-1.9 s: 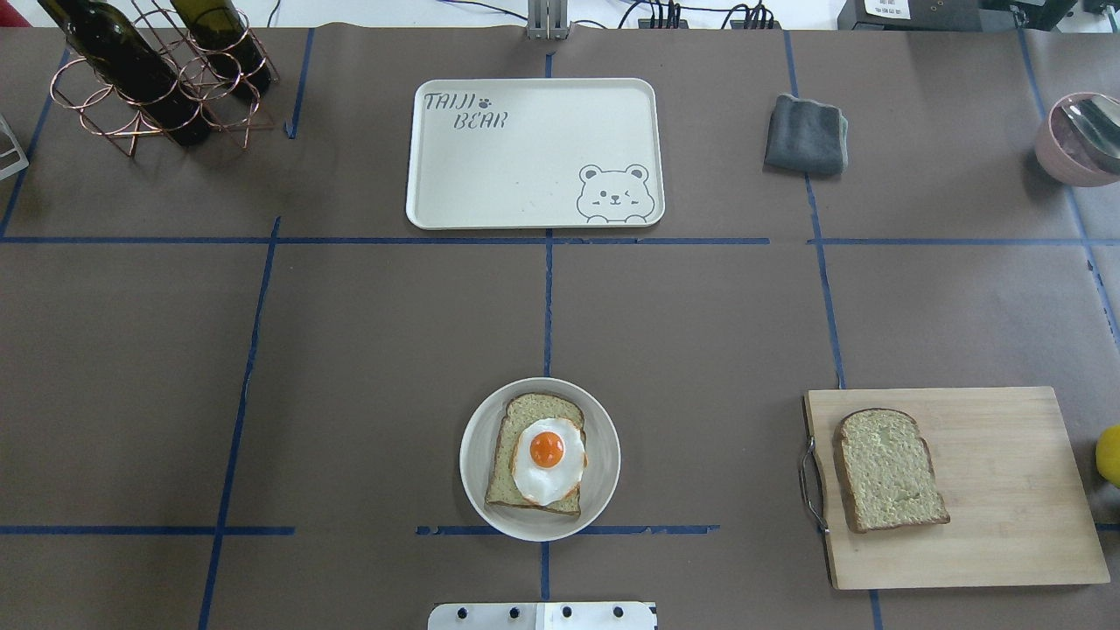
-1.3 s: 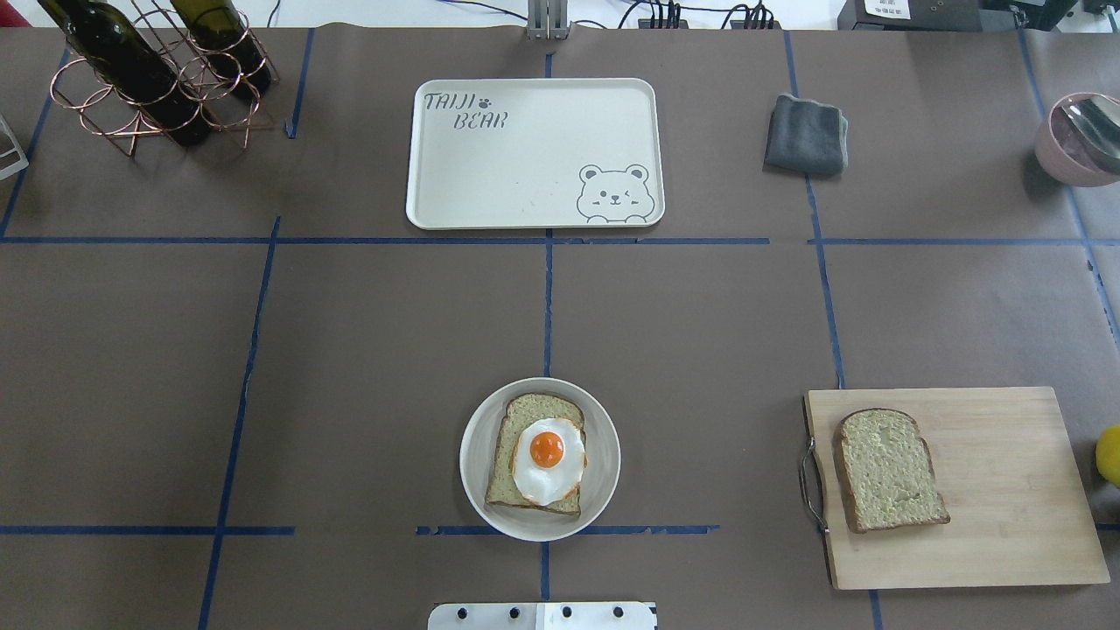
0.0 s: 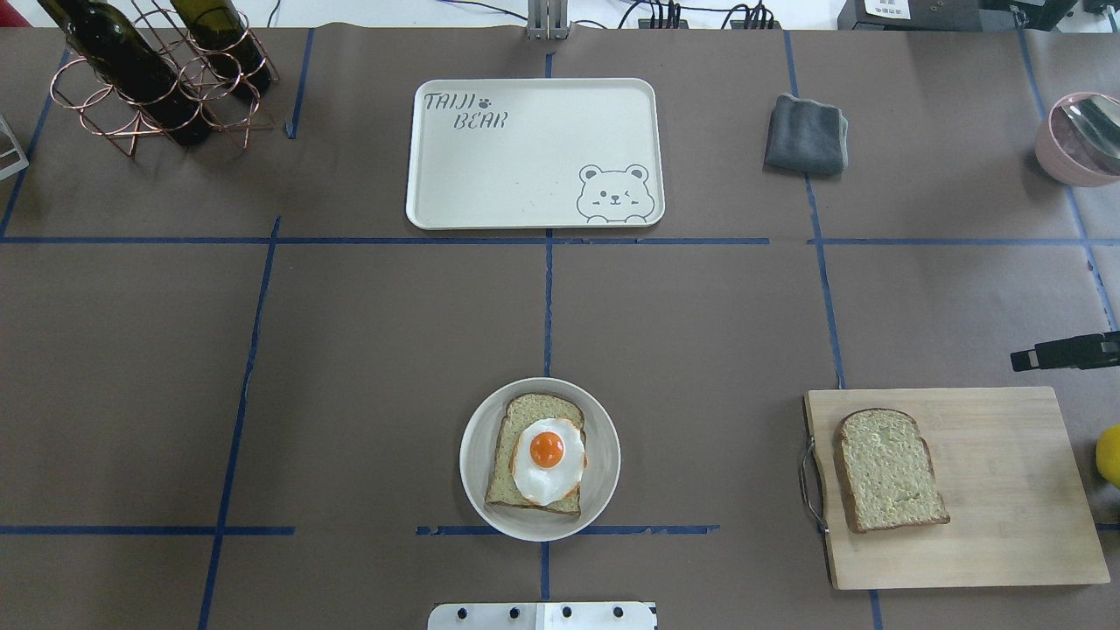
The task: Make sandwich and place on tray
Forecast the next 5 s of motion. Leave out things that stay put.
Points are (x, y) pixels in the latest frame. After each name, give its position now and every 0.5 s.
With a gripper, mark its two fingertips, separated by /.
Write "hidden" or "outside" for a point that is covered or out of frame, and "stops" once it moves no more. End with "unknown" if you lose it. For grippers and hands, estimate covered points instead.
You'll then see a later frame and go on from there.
plain bread slice: (891, 471) (891, 471) (891, 471) (891, 471) (891, 471) (891, 471) (891, 471) (866, 454) (831, 430) (731, 390) (622, 379)
robot's right gripper: (1010, 365)/(1062, 362) (959, 413)/(1005, 413) (928, 435)/(965, 432) (911, 453)/(941, 448) (908, 460)/(933, 456) (911, 465)/(929, 461) (918, 460)/(921, 460) (912, 442)/(915, 442) (863, 421)/(866, 421) (765, 385)/(768, 385) (659, 369)/(662, 370)

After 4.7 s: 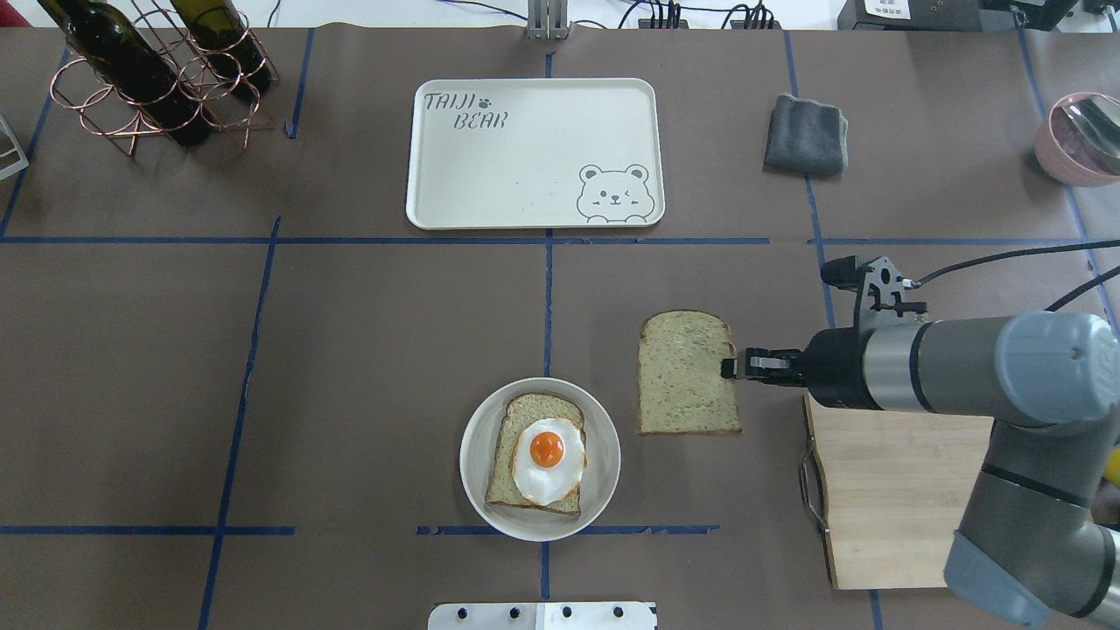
plain bread slice: (688, 373) (584, 391) (541, 455) (537, 454) (535, 442) stops
robot's right gripper: (722, 371)/(725, 371) (616, 387)/(619, 387) (576, 450)/(580, 450) (570, 453)/(573, 453) (568, 438)/(572, 438) (561, 436)/(581, 437) (556, 418)/(623, 425) (620, 365)/(691, 363) (788, 275)/(856, 259) (1048, 260)/(1106, 230) outside

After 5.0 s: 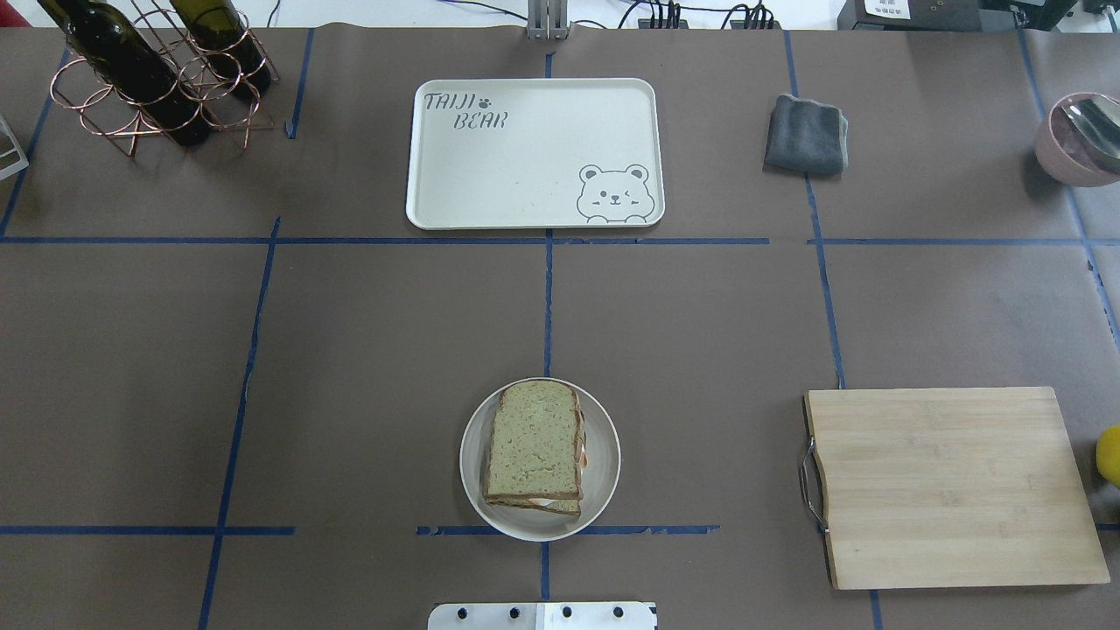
plain bread slice: (534, 441) (534, 441) (534, 441) (534, 441) (534, 441) (534, 441) (534, 441) (535, 440) (541, 436) (542, 414) (536, 354)
round white plate: (539, 459) (539, 459) (539, 459) (539, 459) (539, 459) (539, 459) (539, 459) (540, 458) (547, 455) (548, 433) (543, 377)
bread slice with fried egg: (537, 455) (537, 455) (537, 455) (537, 455) (537, 455) (537, 455) (537, 455) (538, 454) (543, 452) (545, 430) (542, 374)
robot's left gripper: outside outside (98, 220)/(149, 236) (251, 291)/(308, 298) (379, 366)/(430, 366) (436, 427)/(482, 426) (448, 437)/(485, 437) (465, 445)/(479, 445) (472, 447)/(475, 447) (477, 436)/(479, 436) (462, 373)/(465, 373)

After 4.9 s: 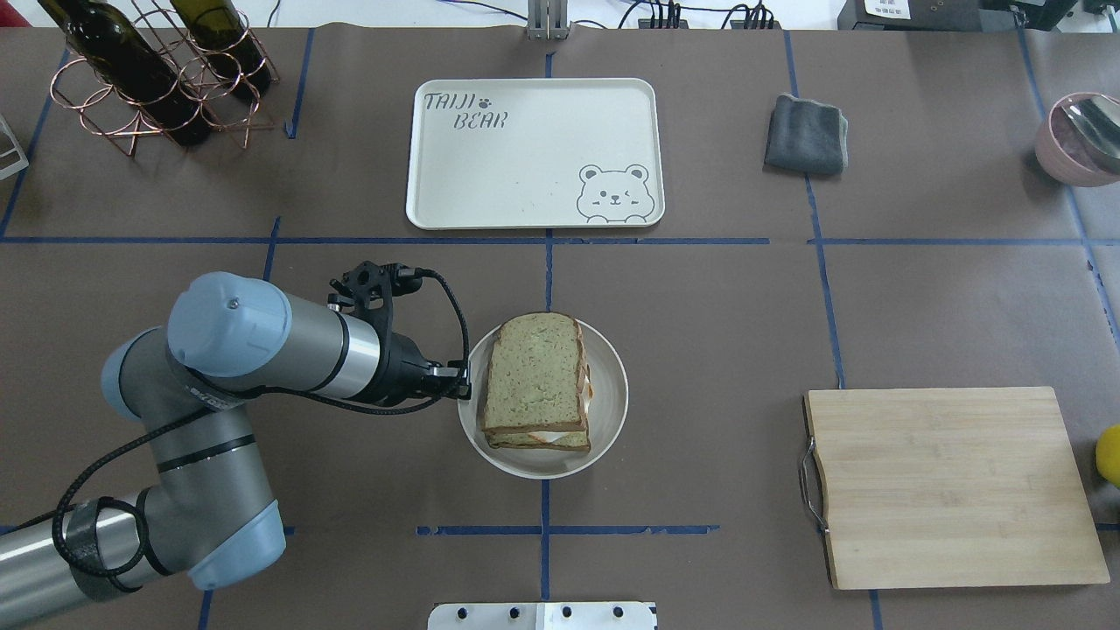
plain bread slice: (535, 374) (537, 303) (541, 225) (551, 141) (536, 112) (532, 122) (546, 126) (558, 123) stops
round white plate: (543, 397) (546, 328) (550, 252) (556, 167) (541, 137) (534, 145) stops
bread slice with fried egg: (541, 394) (545, 325) (550, 250) (556, 168) (541, 141) (536, 146) stops
robot's left gripper: (467, 393)/(469, 393) (461, 328)/(464, 328) (475, 254)/(478, 254) (485, 165)/(488, 164) (472, 132)/(474, 131) (471, 147)/(473, 147) (468, 157)/(489, 153) (450, 130)/(504, 123) (409, 102)/(467, 98) (318, 106)/(379, 112) (163, 87)/(230, 109)

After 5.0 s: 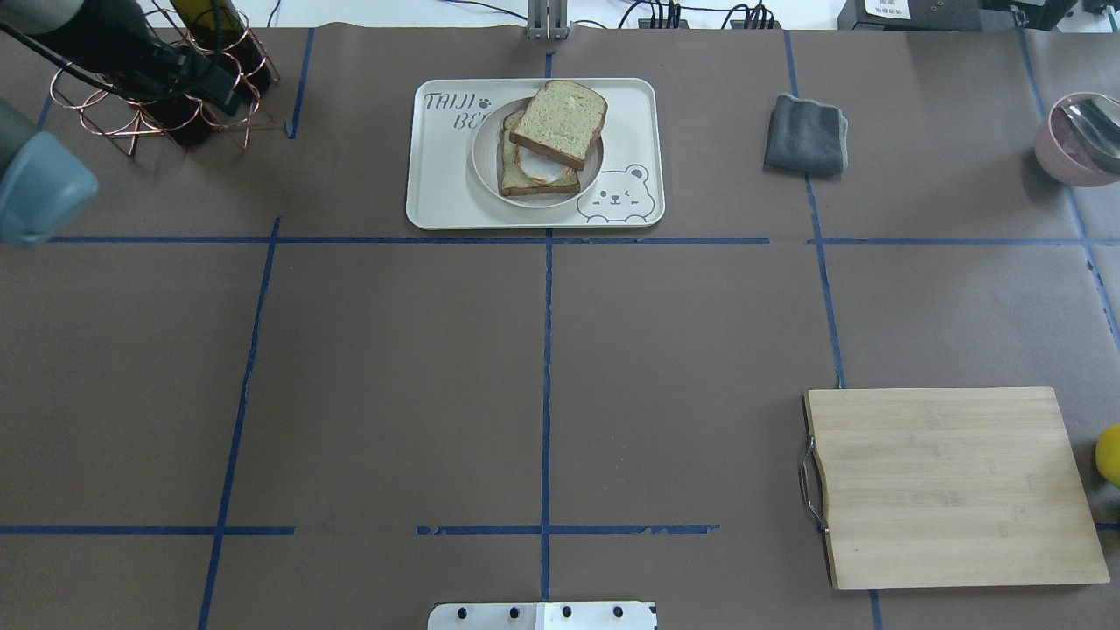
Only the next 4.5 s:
robot's left gripper: (163, 87)/(230, 109) outside/(23, 124) outside outside outside outside outside outside stops

